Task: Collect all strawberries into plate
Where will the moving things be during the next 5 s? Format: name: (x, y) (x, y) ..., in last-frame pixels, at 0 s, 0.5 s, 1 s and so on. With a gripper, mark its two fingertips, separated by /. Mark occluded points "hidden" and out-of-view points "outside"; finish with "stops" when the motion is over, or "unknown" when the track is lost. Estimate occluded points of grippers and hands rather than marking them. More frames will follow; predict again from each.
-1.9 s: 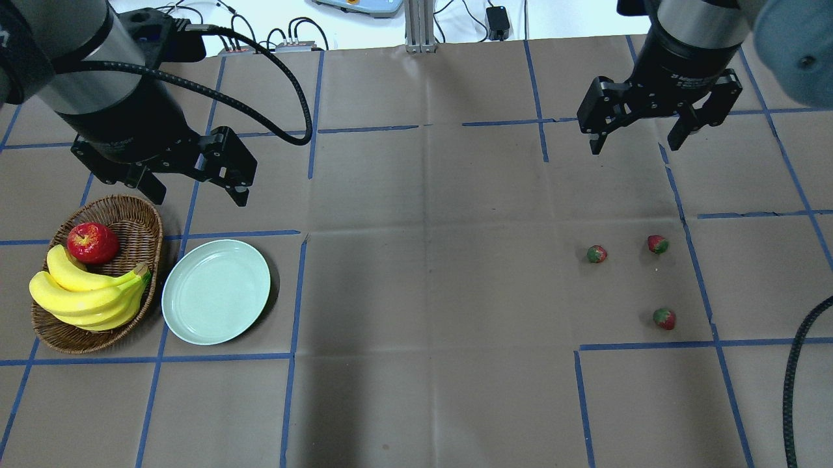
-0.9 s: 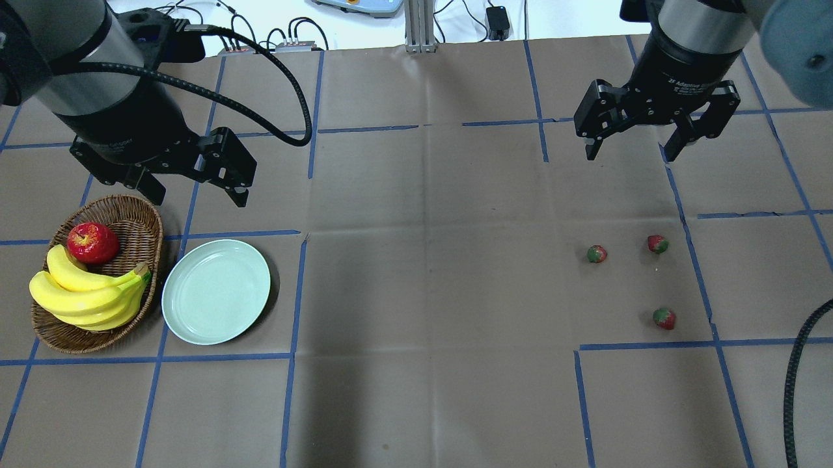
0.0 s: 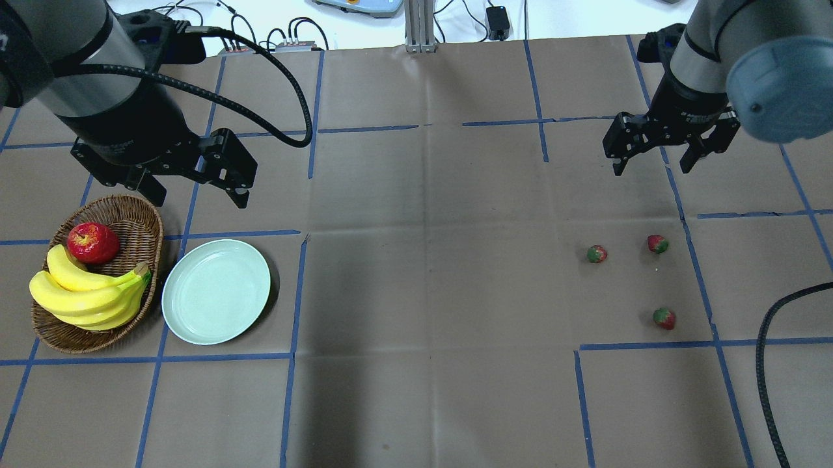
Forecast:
red strawberry: (596, 255) (596, 255) (596, 255) (596, 255) (595, 255) (592, 249) (578, 223) (486, 229) (432, 226) (419, 226) (419, 226)
robot's left gripper: (167, 201)/(243, 202) (167, 201)/(243, 202) (168, 205)/(244, 206) (169, 208)/(244, 208) (169, 208)/(245, 209) (169, 208)/(245, 209) (169, 209)/(244, 210) (169, 209)/(244, 210) (170, 211)/(245, 212) (187, 212)/(260, 210) (201, 225)/(270, 223)
robot's right gripper: (617, 173)/(679, 171) (596, 225)/(650, 225) (578, 247)/(627, 249) (577, 254)/(619, 256) (582, 252)/(608, 253) (583, 248)/(602, 249) (568, 222)/(589, 222) (472, 226)/(492, 228) (408, 225)/(427, 227) (409, 221)/(434, 224) (412, 204)/(459, 211)

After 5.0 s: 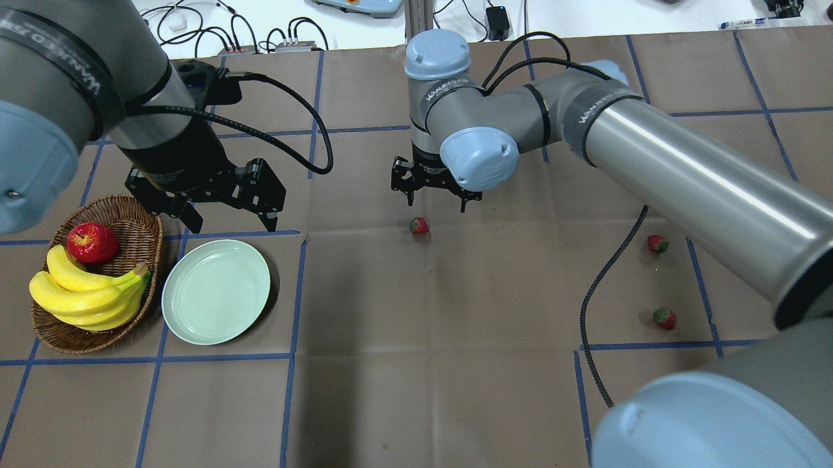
red strawberry: (419, 226) (419, 226) (419, 226) (419, 226) (419, 226) (420, 227) (422, 227) (398, 216) (345, 211) (263, 235) (211, 260)
red strawberry: (664, 319) (664, 319) (664, 319) (664, 319) (664, 319) (664, 319) (665, 319) (668, 309) (671, 284) (632, 237) (526, 208)
robot's left gripper: (204, 227)/(272, 225) (268, 226)/(326, 225) (347, 218)/(396, 220) (377, 215)/(422, 213) (386, 223)/(429, 218) (399, 227)/(439, 219) (406, 231)/(437, 225) (410, 223)/(427, 221) (338, 210)/(356, 211) (251, 238)/(269, 242) (207, 264)/(224, 268)
robot's right gripper: (415, 203)/(462, 210) (502, 199)/(557, 201) (600, 243)/(658, 243) (642, 287)/(698, 284) (635, 301)/(687, 298) (631, 310)/(681, 305) (639, 317)/(684, 311) (650, 320)/(669, 318) (659, 287)/(678, 286) (642, 230)/(661, 230) (519, 207)/(537, 207)

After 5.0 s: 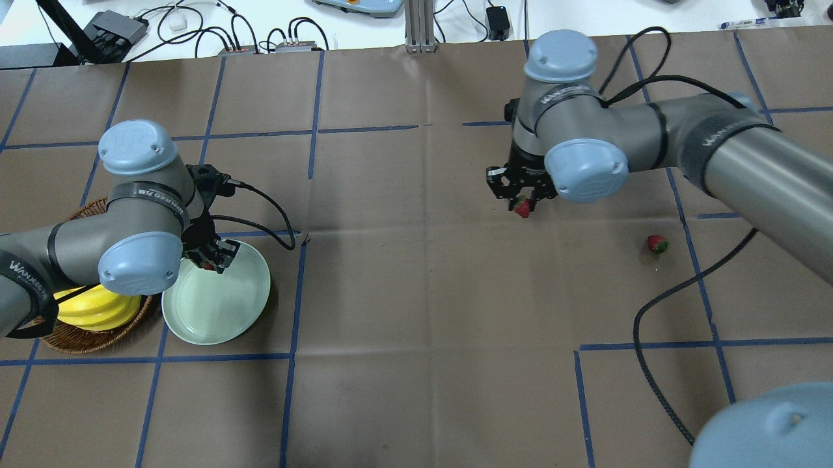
red strawberry: (521, 207) (465, 220) (426, 230) stops
robot's left gripper: (205, 265)/(222, 269) (193, 278)/(211, 282) (182, 275)/(222, 283) (184, 270)/(227, 279) (226, 263)/(272, 265) (307, 249)/(354, 246) (371, 227)/(417, 222) (393, 222)/(437, 215) (400, 228)/(443, 221) (406, 230)/(439, 225) (416, 228)/(432, 226)
robot's right gripper: (513, 207)/(531, 208) (429, 222)/(446, 223) (416, 228)/(433, 229) (404, 215)/(446, 218) (446, 179)/(497, 182) (562, 179)/(615, 175) (658, 207)/(710, 202) (646, 235)/(694, 231) (636, 241)/(681, 237) (644, 246)/(669, 244) (652, 237)/(668, 235)

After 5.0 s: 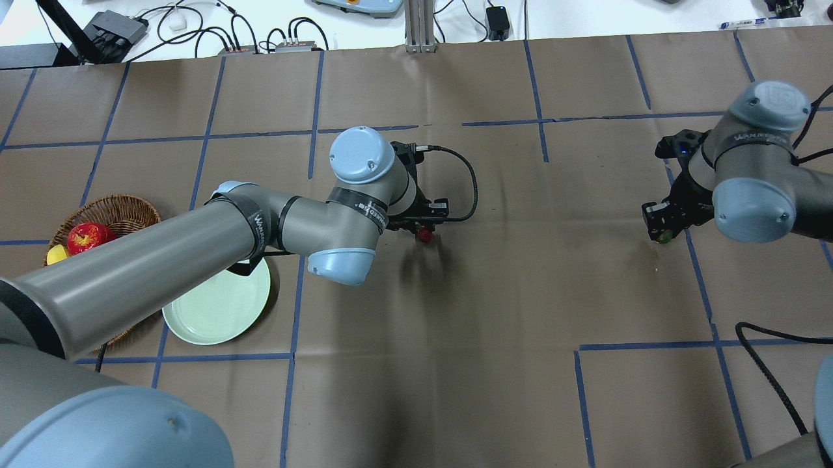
red strawberry: (424, 233) (370, 232) (271, 248) (212, 285) (192, 286) (187, 283) (187, 283) hidden (187, 283) stops
red strawberry: (662, 234) (658, 201) (597, 190) (474, 207) (426, 221) (416, 229) stops
robot's left gripper: (416, 228)/(431, 226) (377, 222)/(393, 221) (254, 244)/(271, 248) (200, 283)/(217, 288) (186, 283)/(225, 293) (198, 278)/(239, 287) (231, 271)/(271, 275) (300, 253)/(343, 249) (369, 230)/(413, 221) (388, 227)/(432, 219) (398, 229)/(428, 224)
robot's right gripper: (653, 235)/(669, 233) (663, 197)/(680, 195) (591, 191)/(609, 190) (465, 208)/(482, 208) (410, 224)/(425, 225) (406, 224)/(428, 225) (413, 193)/(461, 197) (491, 157)/(550, 161) (564, 179)/(631, 179) (576, 191)/(644, 190) (585, 191)/(653, 190)

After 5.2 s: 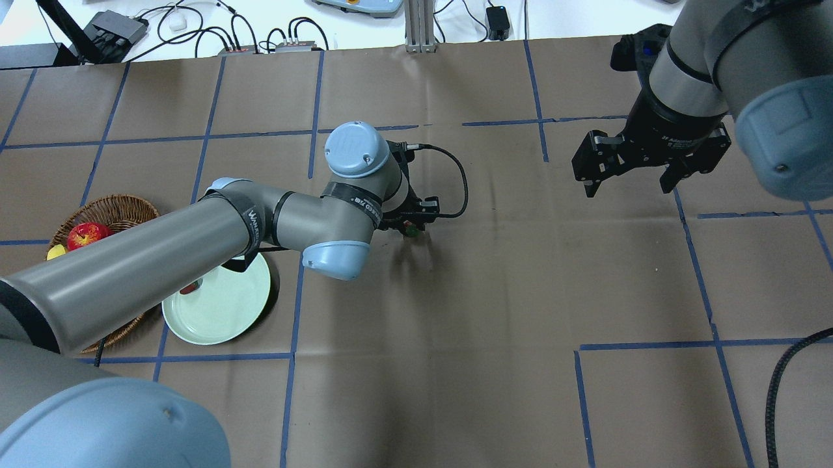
red strawberry: (411, 229) (360, 240) (288, 256) (237, 297) (215, 325) (197, 325) stops
robot's left gripper: (403, 229)/(424, 225) (387, 227)/(403, 226) (286, 255)/(303, 258) (229, 289)/(246, 294) (213, 289)/(257, 300) (230, 272)/(278, 275) (224, 236)/(287, 240) (208, 200)/(277, 211) stops

